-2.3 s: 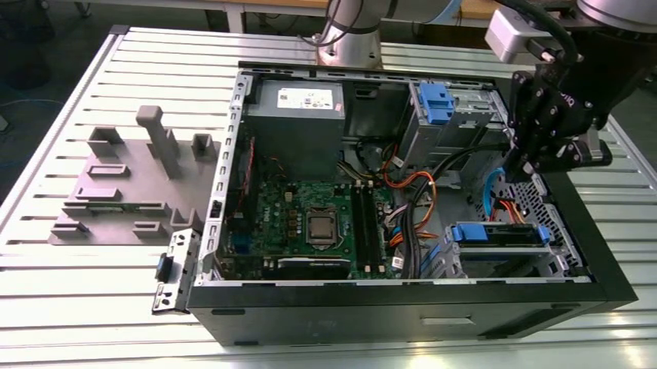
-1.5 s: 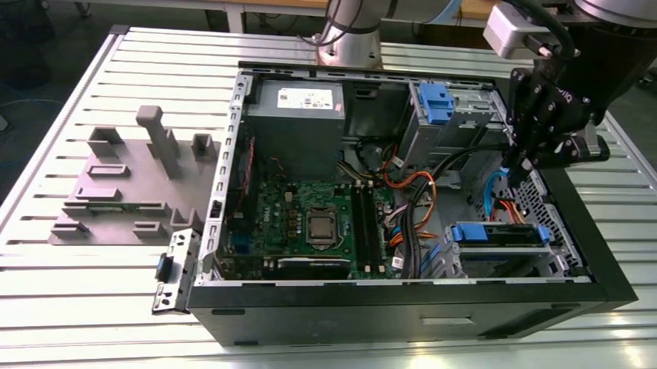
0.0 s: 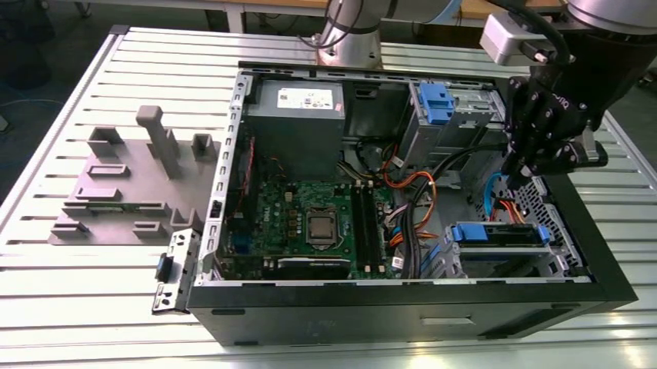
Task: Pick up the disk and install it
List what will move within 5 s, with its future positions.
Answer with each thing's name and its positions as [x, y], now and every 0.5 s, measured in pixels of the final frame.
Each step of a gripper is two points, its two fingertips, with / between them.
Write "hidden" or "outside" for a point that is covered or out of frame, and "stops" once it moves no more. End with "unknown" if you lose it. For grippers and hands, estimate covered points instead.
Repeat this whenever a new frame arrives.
gripper: [511, 173]/[516, 183] [509, 176]/[515, 185] [509, 177]/[514, 186] [510, 180]/[513, 184] [510, 180]/[513, 184] [511, 182]/[513, 186] [511, 185]/[513, 189] [512, 192]/[515, 197] [510, 197]/[512, 201] stops

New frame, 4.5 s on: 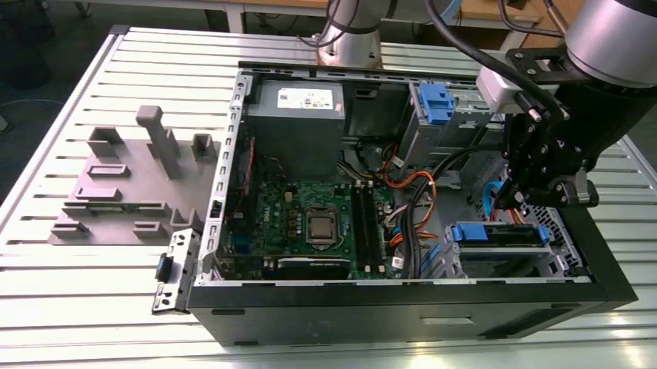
gripper: [508, 198]/[510, 203] [508, 198]/[510, 203] [508, 198]/[510, 203] [507, 198]/[509, 203] [506, 198]/[508, 203] [505, 201]/[507, 205] [505, 206]/[507, 210] [503, 207]/[505, 212] stops

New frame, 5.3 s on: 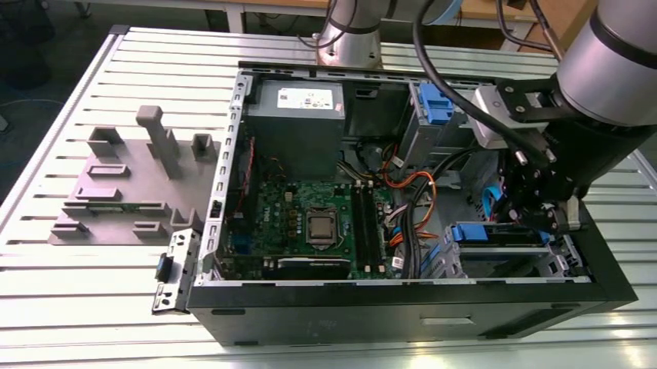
gripper: [503, 213]/[505, 217] [504, 216]/[506, 220] [504, 219]/[506, 224] [504, 220]/[506, 225] [504, 221]/[506, 226] [504, 221]/[506, 226] [503, 223]/[505, 228] stops

